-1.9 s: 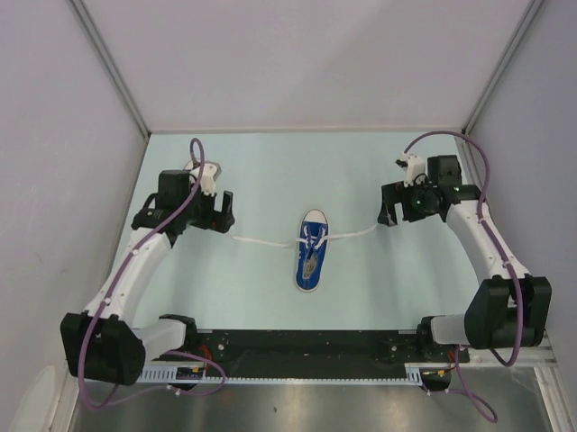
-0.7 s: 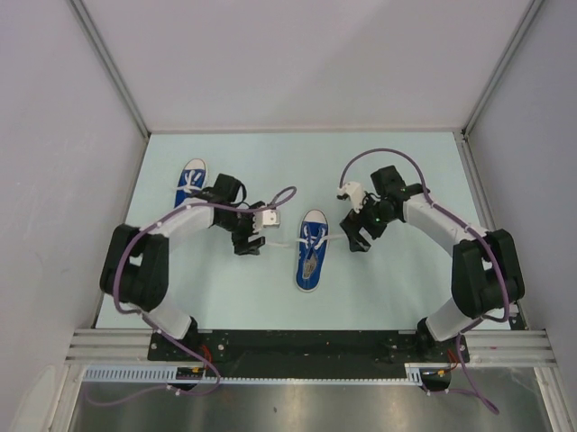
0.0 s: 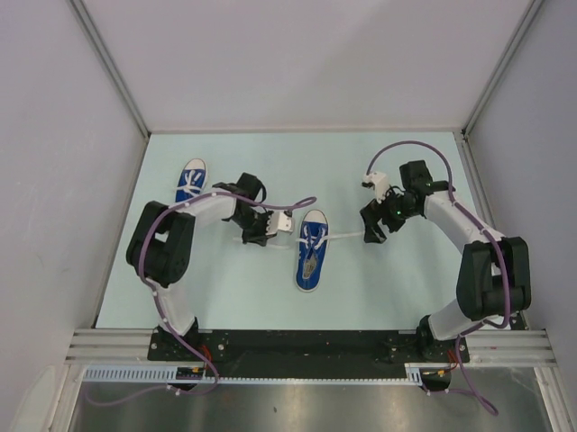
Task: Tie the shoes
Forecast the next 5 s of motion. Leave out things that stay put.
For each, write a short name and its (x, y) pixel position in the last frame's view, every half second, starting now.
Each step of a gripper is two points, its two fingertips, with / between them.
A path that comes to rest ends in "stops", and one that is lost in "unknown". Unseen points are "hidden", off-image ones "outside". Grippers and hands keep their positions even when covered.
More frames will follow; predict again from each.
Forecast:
white shoelace: (308, 238) (309, 239) (309, 239) (309, 239) (309, 239) (309, 239) (310, 239) (314, 236) (306, 241) (293, 251) (294, 252)
robot's left gripper: (266, 245)/(266, 245) (263, 244)/(263, 244) (263, 247)/(263, 247) (264, 246)/(264, 246) (265, 244)/(265, 244) (265, 247)/(265, 247) (265, 246)/(265, 246) (264, 246)/(264, 246) (272, 266)/(272, 266) (270, 287)/(270, 287) (268, 293)/(268, 293)
robot's right gripper: (365, 240)/(381, 224) (356, 242)/(375, 225) (363, 247)/(376, 227) (366, 244)/(378, 226) (370, 223)/(392, 220) (370, 224)/(393, 226) (378, 224)/(381, 224) (378, 208)/(378, 208) (319, 187)/(319, 187) (257, 247)/(257, 247) (254, 266)/(259, 264)

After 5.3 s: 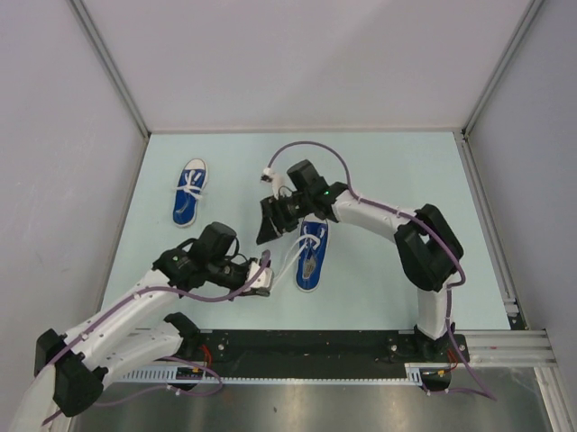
white shoelace: (294, 253) (290, 248) (289, 245) (289, 244) (289, 244) (288, 246) (288, 246) (288, 246) (290, 245) (298, 240) (306, 239)
robot's left gripper: (269, 294)/(269, 294) (277, 233)/(277, 233) (285, 215)/(285, 215) (285, 212)/(285, 212) (285, 218)/(285, 218) (276, 212)/(282, 214) (248, 232)/(259, 233) (248, 273)/(264, 272) (265, 267)/(265, 267) (270, 249)/(270, 249) (306, 255)/(306, 255)
robot's right gripper: (258, 242)/(267, 237) (319, 212)/(329, 204) (331, 230)/(338, 221) (307, 244)/(311, 232) (307, 240)/(309, 233) (309, 239)/(309, 239) (310, 236)/(310, 236) (310, 236)/(310, 236) (311, 235)/(311, 235) (317, 230)/(317, 230) (319, 230)/(319, 230)

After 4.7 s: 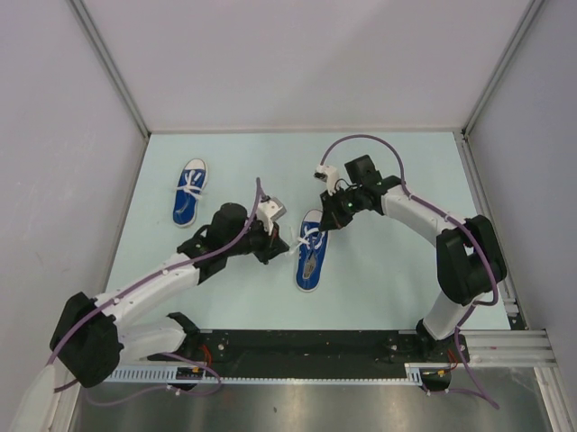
robot's left gripper: (289, 248)/(289, 248) (311, 250)/(311, 250) (304, 239)/(304, 239) (309, 240)/(309, 240) (319, 237)/(319, 237) (323, 237)/(323, 237) (323, 238)/(323, 238) (323, 238)/(323, 238) (308, 233)/(313, 238) (268, 222)/(273, 232) (277, 230)/(279, 237)
robot's right gripper: (320, 229)/(320, 229) (318, 230)/(318, 230) (320, 231)/(320, 231) (318, 230)/(318, 230) (317, 231)/(317, 231) (328, 225)/(333, 223) (333, 233)/(340, 224) (326, 237)/(329, 231) (330, 237)/(330, 237) (344, 227)/(344, 227) (361, 227)/(361, 227)

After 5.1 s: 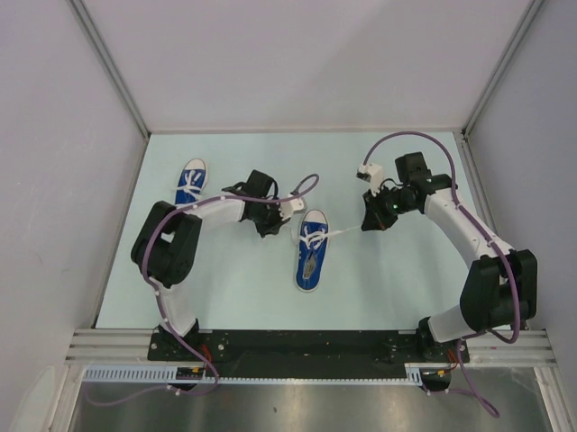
robot's left gripper: (277, 233)/(277, 233) (245, 201)/(245, 201) (256, 222)/(260, 238) (273, 225)/(272, 235) (272, 233)/(272, 233) (256, 219)/(256, 219) (255, 227)/(255, 227) (249, 227)/(249, 227) (239, 242)/(239, 242) (238, 237)/(238, 237) (237, 235)/(237, 235)
robot's right gripper: (362, 228)/(362, 228) (366, 231)/(366, 231) (367, 234)/(367, 234) (366, 231)/(366, 231) (371, 221)/(371, 221) (378, 220)/(378, 220) (388, 234)/(388, 234) (402, 244)/(402, 244) (406, 254)/(406, 254) (414, 249)/(414, 249) (408, 251)/(408, 251)

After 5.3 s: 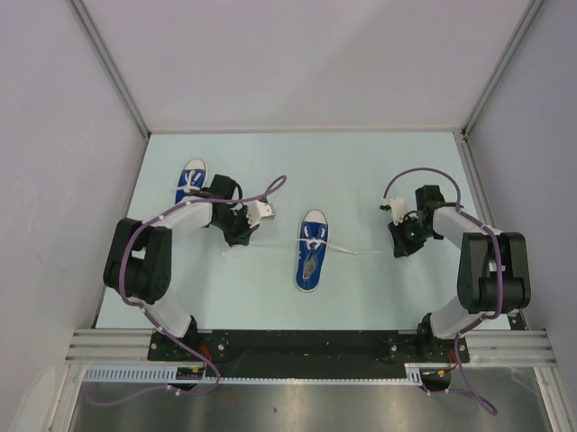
robot's left gripper: (247, 243)/(247, 243) (241, 199)/(253, 225) (254, 196)/(264, 222) (274, 245)/(274, 257) (278, 244)/(279, 251) (284, 239)/(284, 239) (285, 242)/(285, 242) (288, 241)/(288, 241) (292, 238)/(292, 238) (297, 235)/(297, 235) (293, 244)/(293, 244)
robot's right gripper: (395, 255)/(395, 255) (389, 229)/(411, 214) (364, 231)/(380, 208) (359, 253)/(370, 236) (361, 251)/(373, 236) (359, 256)/(369, 245) (354, 259)/(361, 248) (360, 258)/(364, 250) (363, 255)/(363, 255) stops

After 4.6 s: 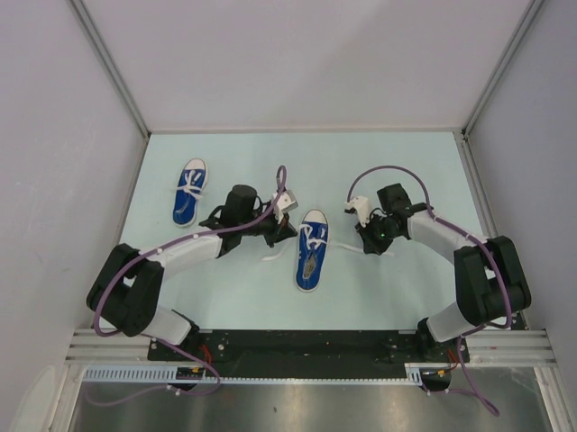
white shoelace: (317, 243) (316, 244) (316, 244) (317, 241) (314, 237) (305, 238) (302, 241) stops
robot's left gripper: (297, 233)/(297, 233) (290, 246)/(291, 249) (292, 240)/(294, 246) (300, 233)/(300, 233) (300, 242)/(300, 242) (300, 244)/(300, 244) (299, 248)/(299, 248) (300, 244)/(300, 244) (300, 243)/(300, 243) stops
robot's right gripper: (365, 251)/(365, 251) (365, 251)/(365, 251) (366, 251)/(366, 251) (369, 250)/(369, 250) (359, 220)/(359, 220) (304, 205)/(304, 205) (284, 232)/(286, 228) (306, 219)/(312, 210) (304, 229)/(311, 222) (301, 233)/(307, 229) (304, 231)/(304, 231)

